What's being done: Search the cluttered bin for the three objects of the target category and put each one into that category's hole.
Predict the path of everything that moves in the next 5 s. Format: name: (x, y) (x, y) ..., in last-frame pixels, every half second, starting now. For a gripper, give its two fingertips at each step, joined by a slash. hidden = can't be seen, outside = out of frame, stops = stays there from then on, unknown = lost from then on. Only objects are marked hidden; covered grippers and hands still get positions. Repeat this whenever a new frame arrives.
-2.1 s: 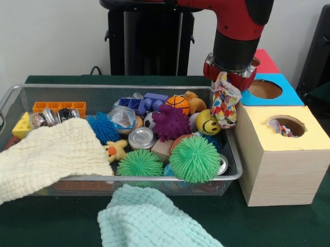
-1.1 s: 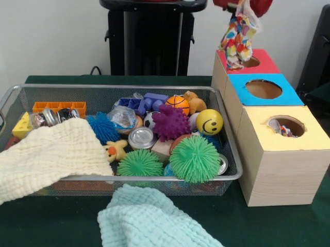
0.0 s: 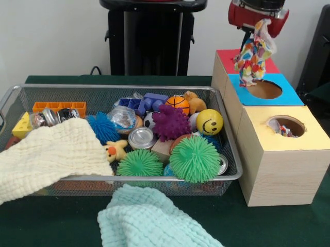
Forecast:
colorful crumpled paper wrapper: (255, 54) (254, 77) (270, 90) (295, 98) (299, 104) (303, 110) (302, 111) (295, 114) (290, 117) (289, 120) (288, 124)
gripper: (243, 59)/(243, 59) (243, 82)/(243, 82) (258, 96)/(258, 96) (280, 103)/(280, 103) (282, 109)/(282, 109) (287, 117)/(287, 117) (288, 119)/(288, 119) (276, 125)/(276, 125) (271, 136)/(271, 136) (271, 140)/(271, 140) (279, 154)/(279, 154)

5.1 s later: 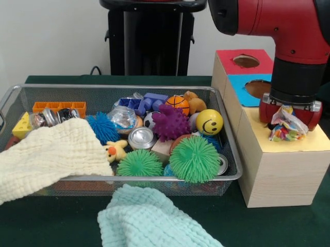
colorful crumpled paper wrapper: (288, 125) (287, 125) (287, 125) (287, 124) (288, 124) (289, 124) (288, 124) (288, 124) (287, 123) (286, 120) (286, 118)
gripper: (280, 156)/(280, 156) (282, 157)/(282, 157) (281, 157)/(281, 157) (281, 157)/(281, 157) (289, 158)/(271, 155) (289, 158)/(271, 155) (279, 157)/(279, 157) (279, 157)/(279, 157) (279, 156)/(279, 156) (276, 149)/(276, 149) (286, 147)/(270, 144)

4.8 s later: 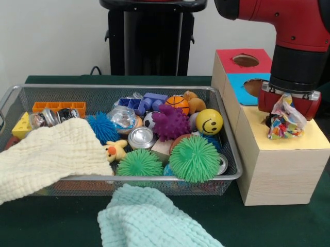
gripper: (285, 149)/(271, 146) (287, 144)/(270, 140) (290, 129)/(273, 125) (294, 97)/(274, 92) (301, 84)/(280, 78) (297, 86)/(276, 80) (285, 93)/(265, 87) (275, 91)/(275, 91) (282, 90)/(282, 90) (296, 101)/(296, 101) (292, 116)/(292, 116)

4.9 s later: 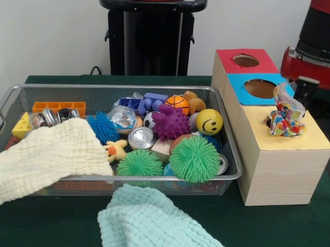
colorful crumpled paper wrapper: (287, 113) (281, 117) (277, 119) (276, 122) (277, 125) (280, 127) (282, 127) (281, 127) (280, 126) (278, 125) (278, 123)
gripper: (295, 113)/(295, 113) (283, 127)/(283, 127) (273, 136)/(273, 136) (274, 150)/(274, 150) (281, 159)/(281, 159) (283, 159)/(283, 159) (283, 159)/(283, 159) (283, 159)/(283, 159) (282, 159)/(282, 159) (280, 156)/(280, 156) (277, 153)/(277, 153)

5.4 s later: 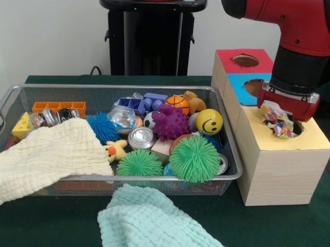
colorful crumpled paper wrapper: (278, 121) (279, 121) (279, 122) (277, 121) (277, 120) (277, 120) (278, 122) (278, 122) (281, 122) (288, 122) (293, 121)
gripper: (274, 144)/(274, 144) (274, 136)/(274, 136) (272, 125)/(272, 125) (270, 108)/(270, 108) (264, 93)/(264, 93) (261, 103)/(261, 103) (265, 119)/(265, 119) (267, 121)/(267, 121) (270, 122)/(270, 122) (297, 129)/(297, 129) (313, 130)/(313, 130)

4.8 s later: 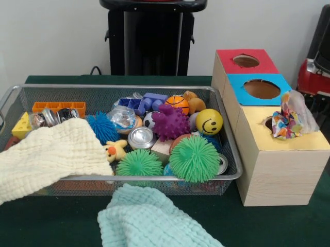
colorful crumpled paper wrapper: (293, 116) (293, 128) (289, 143) (288, 144) (289, 143) (291, 139) (293, 132) (290, 127) (284, 131) (284, 134) (288, 130)
gripper: (312, 127)/(312, 127) (308, 143)/(308, 143) (296, 169)/(296, 169) (292, 172)/(292, 172) (293, 171)/(293, 171) (296, 162)/(296, 162) (304, 146)/(304, 146) (305, 136)/(305, 136) (286, 150)/(286, 150) (284, 154)/(284, 154) (293, 143)/(293, 143)

